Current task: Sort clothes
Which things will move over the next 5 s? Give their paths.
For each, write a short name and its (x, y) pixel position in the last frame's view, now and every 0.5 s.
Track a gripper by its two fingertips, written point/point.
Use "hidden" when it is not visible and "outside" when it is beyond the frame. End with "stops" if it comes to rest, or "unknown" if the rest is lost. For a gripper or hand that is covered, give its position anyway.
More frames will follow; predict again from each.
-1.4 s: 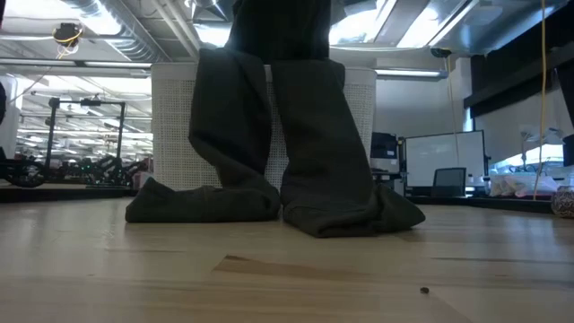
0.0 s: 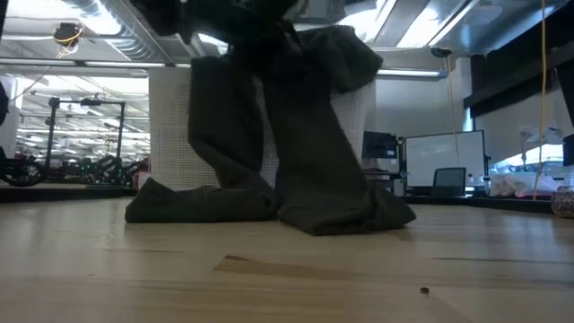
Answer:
dark green pants: (276, 139) (274, 141) (273, 143) (271, 145) (271, 145) (271, 145) (271, 145) (271, 145) (256, 131) (241, 116) (239, 121)
left gripper: (251, 59)/(262, 57) (238, 57)/(251, 53) (225, 54)/(240, 48) (212, 51)/(229, 44) (196, 43)/(222, 31) (180, 35)/(216, 19) (164, 27)/(210, 6) stops
right gripper: outside outside outside outside outside outside (348, 169)/(361, 173) (326, 169)/(337, 175) outside outside (303, 18)/(310, 20)

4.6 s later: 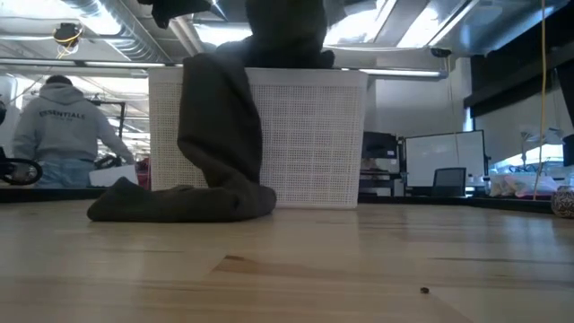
dark green pants: (239, 113) (239, 125) (239, 133) (240, 128) (240, 128) (240, 129) (240, 132) (240, 132) (242, 132) (239, 131) (248, 123)
right gripper: outside (303, 18)/(310, 20) (300, 81)/(309, 83) (316, 37)/(326, 39) outside outside outside (246, 111)/(264, 123) (230, 174)/(246, 187) (228, 172)/(238, 178) (247, 129)/(255, 133)

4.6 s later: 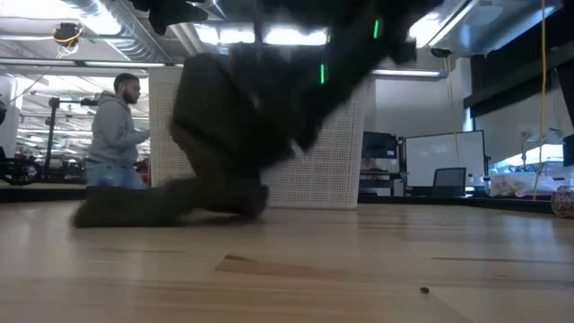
dark green pants: (239, 131) (251, 121) (263, 112) (271, 116) stops
left gripper: (161, 34)/(206, 17) (161, 34)/(206, 17) (161, 34)/(206, 17) (161, 34)/(206, 17) (161, 35)/(206, 18) (160, 34)/(205, 15) (151, 34)/(193, 7) (126, 62)/(161, 23) (120, 83)/(154, 46) (114, 105)/(147, 69) (113, 108)/(146, 72)
right gripper: (229, 167)/(237, 172) (252, 119)/(260, 123) (276, 72)/(283, 74) (291, 79)/(300, 81) (279, 52)/(294, 58) (274, 13)/(292, 20) outside (393, 22)/(439, 47) (415, 45)/(457, 81) (438, 69)/(474, 114) (460, 70)/(485, 120)

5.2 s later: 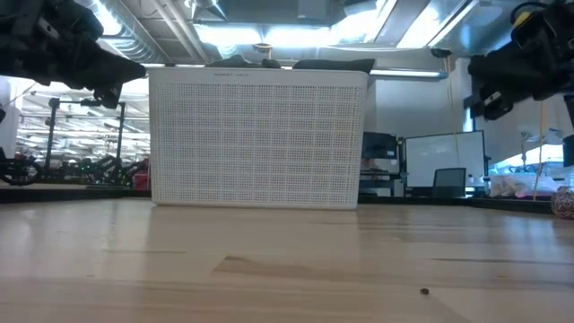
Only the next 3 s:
left gripper: (113, 108)/(146, 71) (117, 118)/(159, 83) stops

